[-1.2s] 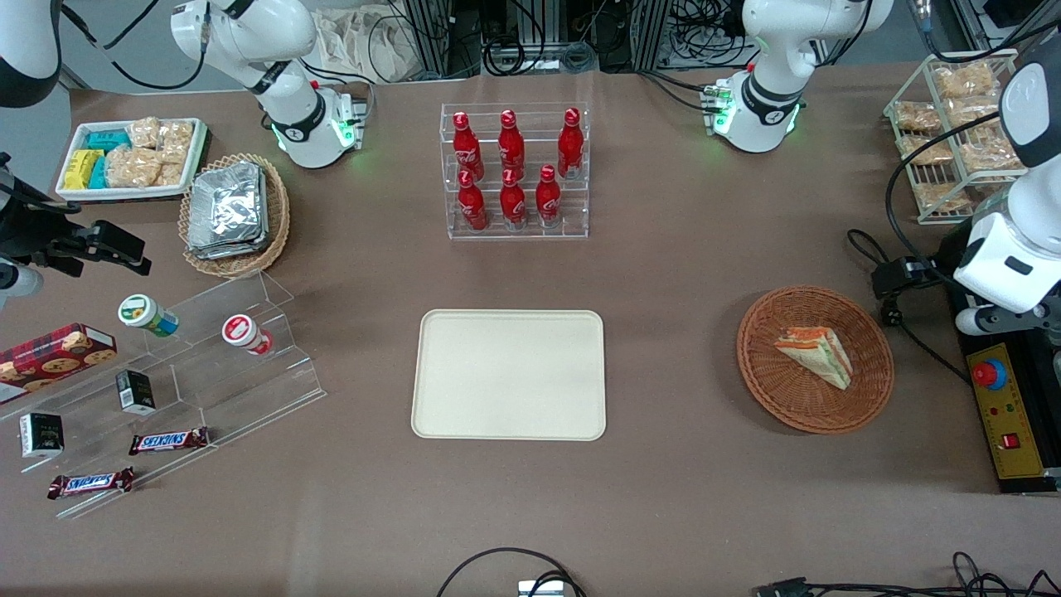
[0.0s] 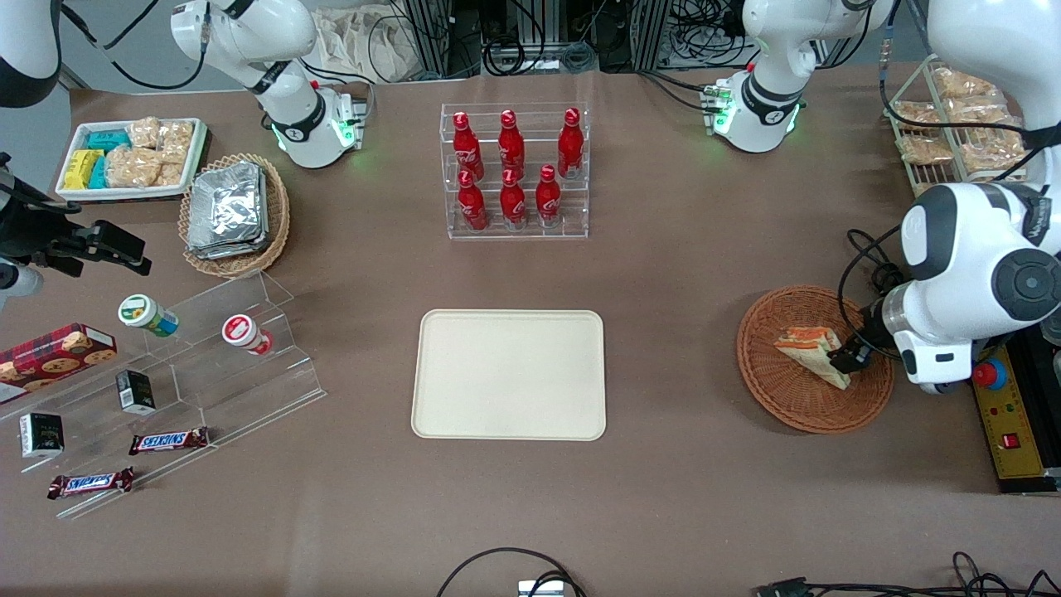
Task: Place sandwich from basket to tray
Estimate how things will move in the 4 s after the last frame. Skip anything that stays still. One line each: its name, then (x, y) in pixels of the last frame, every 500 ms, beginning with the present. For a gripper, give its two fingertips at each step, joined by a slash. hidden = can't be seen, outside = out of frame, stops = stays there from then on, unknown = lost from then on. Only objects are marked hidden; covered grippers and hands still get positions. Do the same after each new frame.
wrapped triangular sandwich: (816, 353) (816, 353) (815, 353) (807, 350) (729, 355) hidden hidden (575, 368) (575, 368)
right gripper: (842, 345)/(834, 363) (833, 343)/(824, 360) (825, 341)/(815, 356) (819, 339)/(809, 354) (723, 341)/(712, 355) (648, 359)/(633, 366) (586, 375)/(564, 375) (609, 363)/(583, 363) (635, 347)/(608, 347)

